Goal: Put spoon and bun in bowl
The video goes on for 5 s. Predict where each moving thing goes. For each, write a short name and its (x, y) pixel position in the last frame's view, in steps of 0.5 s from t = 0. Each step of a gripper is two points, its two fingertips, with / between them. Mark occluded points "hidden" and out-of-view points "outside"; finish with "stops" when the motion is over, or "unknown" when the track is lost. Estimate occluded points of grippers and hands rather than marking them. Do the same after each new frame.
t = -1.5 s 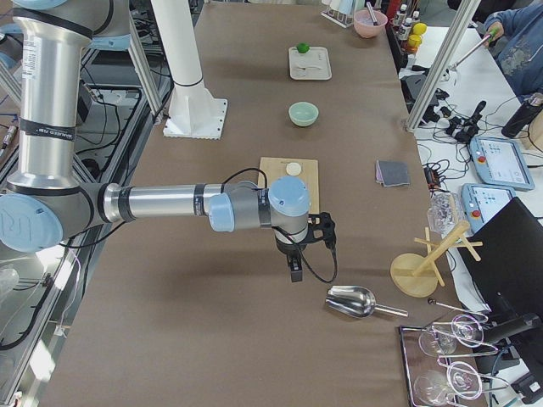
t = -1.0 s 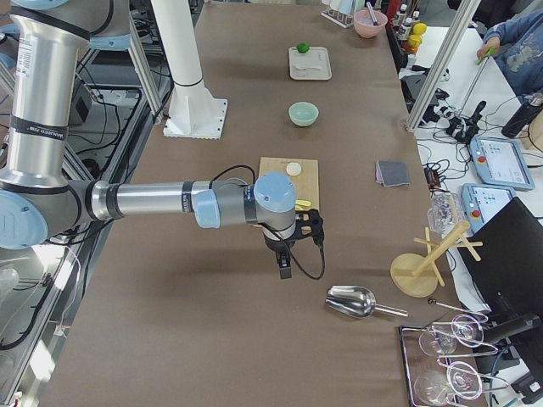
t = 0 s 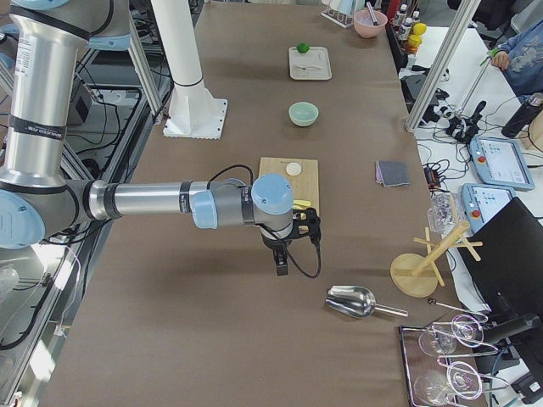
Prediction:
robot's left gripper: outside outside outside outside/(298, 4) (308, 23)/(309, 28) (319, 46)/(319, 53) (316, 58)/(315, 65) (311, 65)/(310, 70) (309, 67)/(309, 68) (310, 67)/(310, 67) (313, 75)/(313, 76)
robot's right gripper: (278, 240)/(282, 269) (280, 236)/(286, 265) (285, 222)/(291, 249) (296, 184)/(298, 207) (293, 161)/(295, 180) (286, 158)/(288, 174) (284, 157)/(286, 173) (285, 155)/(287, 171) (286, 153)/(287, 169) (287, 152)/(288, 168) (291, 155)/(292, 171)

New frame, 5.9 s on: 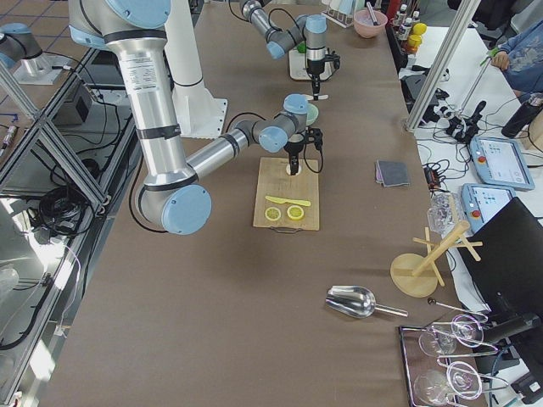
white spoon: (316, 98) (315, 102) (314, 107) stops
white bun: (294, 169) (294, 169) (294, 169) (295, 165) (301, 144) (300, 120) (298, 107) (298, 114) stops
robot's left gripper: (315, 99)/(315, 100) (316, 102)/(317, 105) (316, 95)/(318, 103) (316, 90)/(317, 98) (316, 69)/(317, 74) (316, 41)/(314, 46) (317, 32)/(315, 37) (319, 28)/(316, 33) (319, 12)/(315, 18) outside outside
robot's right gripper: (291, 161)/(293, 174) (289, 160)/(291, 172) (288, 162)/(289, 172) (289, 166)/(290, 167) (296, 145)/(296, 147) (295, 110)/(295, 111) (293, 104)/(293, 105) (300, 98)/(299, 111) (312, 133)/(314, 151) (313, 204)/(320, 227) (305, 247)/(313, 276)

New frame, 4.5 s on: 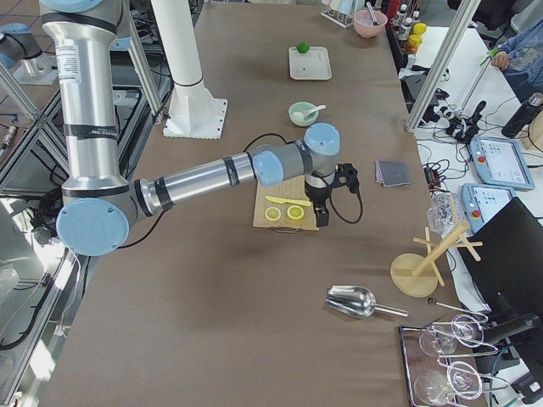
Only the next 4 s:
robot's right gripper: (313, 202)/(320, 226) (305, 247)/(314, 276) (294, 255)/(300, 285) (290, 255)/(295, 285) (292, 254)/(297, 284) stops

